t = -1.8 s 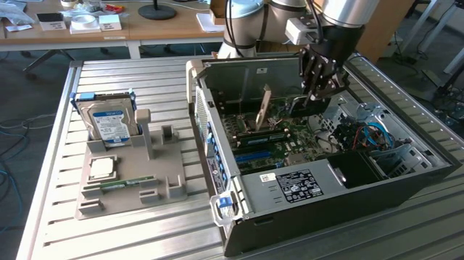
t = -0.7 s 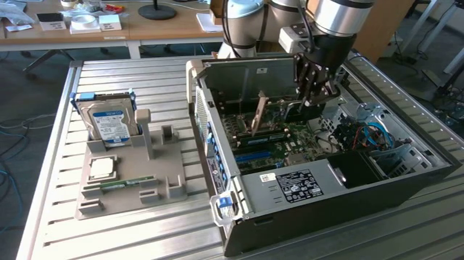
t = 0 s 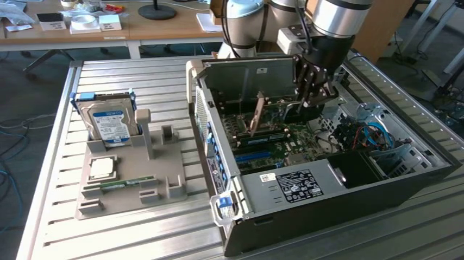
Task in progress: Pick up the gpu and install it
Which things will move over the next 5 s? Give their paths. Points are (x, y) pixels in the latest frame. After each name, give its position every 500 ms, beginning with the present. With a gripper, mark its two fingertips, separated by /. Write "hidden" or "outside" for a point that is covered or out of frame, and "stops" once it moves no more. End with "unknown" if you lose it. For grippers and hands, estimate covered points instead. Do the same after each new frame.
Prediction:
graphics card with metal bracket: (286, 113) (285, 114) (284, 115) (283, 117) (281, 118) (280, 118) (279, 120) (278, 122) (277, 124) (276, 126) (275, 127)
gripper: (298, 106)/(301, 112) (298, 107)/(301, 112) (297, 108)/(300, 113) (296, 110)/(299, 116) (295, 111)/(298, 116) (293, 111)/(296, 117) (293, 113)/(296, 118) (291, 115)/(294, 121) (290, 118)/(293, 123) stops

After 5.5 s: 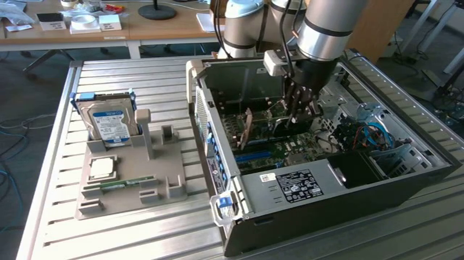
graphics card with metal bracket: (275, 128) (273, 129) (271, 130) (269, 132) (268, 134) (268, 134) (267, 134) (266, 134) (265, 135) stops
gripper: (287, 121)/(290, 127) (285, 122)/(288, 127) (283, 123)/(286, 129) (282, 125)/(285, 131) (280, 126)/(283, 132) (280, 126)/(283, 132) (280, 126)/(283, 132) (278, 127)/(281, 132) (277, 128)/(280, 134) stops

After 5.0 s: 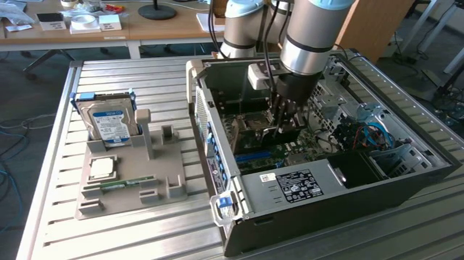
gripper: (275, 131)/(278, 136) (274, 132)/(277, 138) (274, 133)/(276, 138) (272, 133)/(275, 139) (271, 134)/(274, 139) (271, 134)/(273, 140) (270, 135)/(272, 140) (269, 135)/(271, 141) (267, 135)/(270, 141) stops

